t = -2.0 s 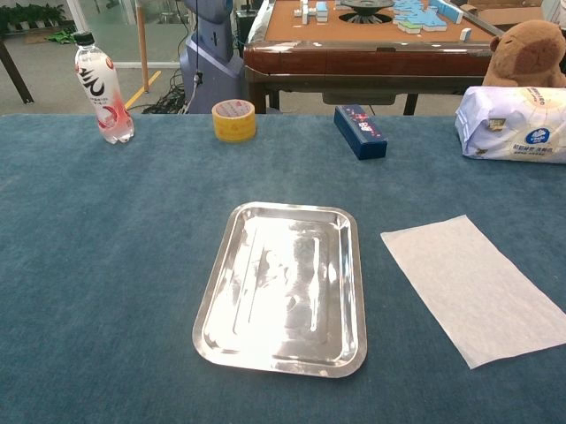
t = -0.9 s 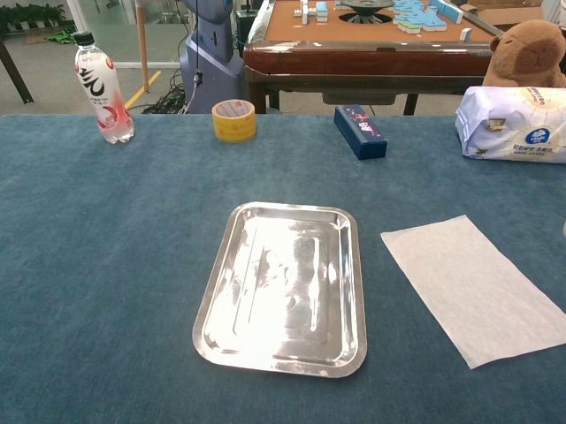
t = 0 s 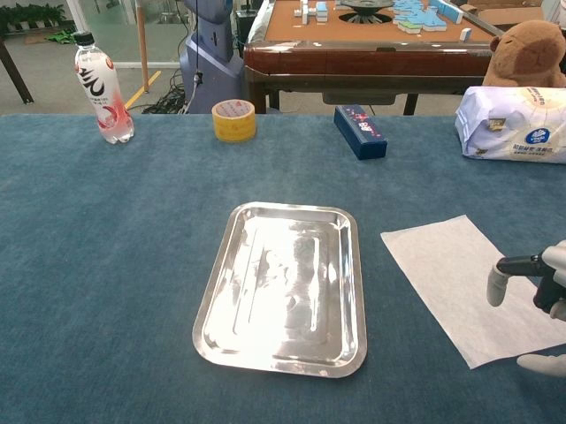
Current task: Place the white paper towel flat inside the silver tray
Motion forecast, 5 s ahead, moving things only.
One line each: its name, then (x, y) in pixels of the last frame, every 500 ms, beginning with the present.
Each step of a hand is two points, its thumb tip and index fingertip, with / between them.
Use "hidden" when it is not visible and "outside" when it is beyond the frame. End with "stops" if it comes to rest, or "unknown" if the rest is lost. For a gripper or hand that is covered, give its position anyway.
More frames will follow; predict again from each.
white paper towel: (474, 288) (474, 288) (473, 287) (469, 281) (465, 276) (463, 272) (461, 263) (459, 255) (454, 236) (420, 226) (370, 220)
five-fingered robot hand: (520, 360)/(494, 302) (513, 367)/(488, 310) (501, 365)/(478, 311) (490, 348)/(473, 307) (484, 334)/(469, 308) (484, 320)/(466, 307) (487, 297)/(469, 291) (490, 265)/(474, 259) (474, 220)/(461, 213) (427, 194)/(416, 188) (374, 187)/(364, 181)

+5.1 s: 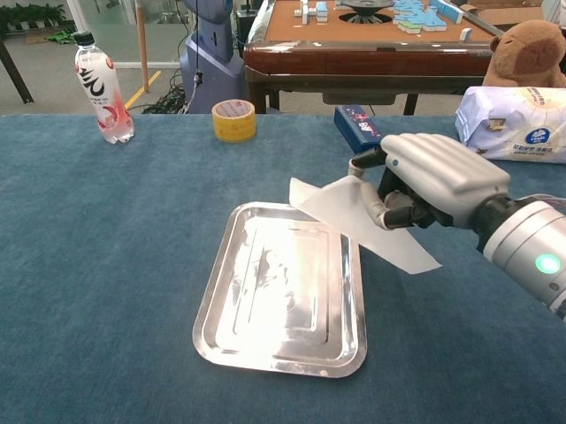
white paper towel: (361, 219) (308, 219) (294, 231) (284, 237) (273, 260) (273, 290) stops
five-fingered robot hand: (365, 185)/(355, 180) (328, 190)/(317, 184) (313, 201)/(302, 195) (300, 208)/(289, 201) (289, 237)/(284, 219) (286, 276)/(271, 201) (317, 237)/(292, 198) (330, 179)/(303, 196) (299, 197)/(276, 212) (288, 210)/(267, 223) (287, 222)/(267, 234)

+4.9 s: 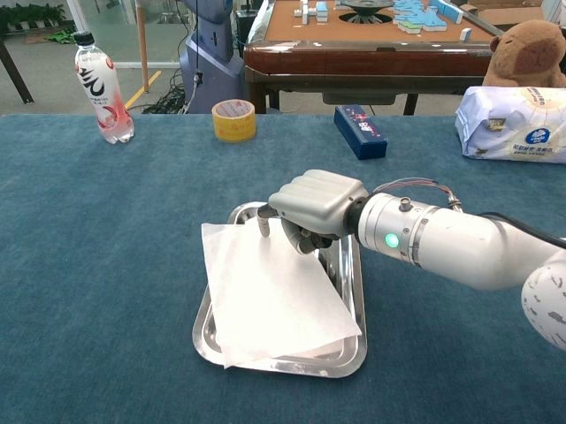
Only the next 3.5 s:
five-fingered robot hand: (285, 222)/(265, 234) (294, 222)/(275, 234) (308, 219)/(289, 232) (320, 220)/(302, 233) (320, 211)/(300, 223) (361, 152)/(338, 168) (439, 115)/(416, 132) outside

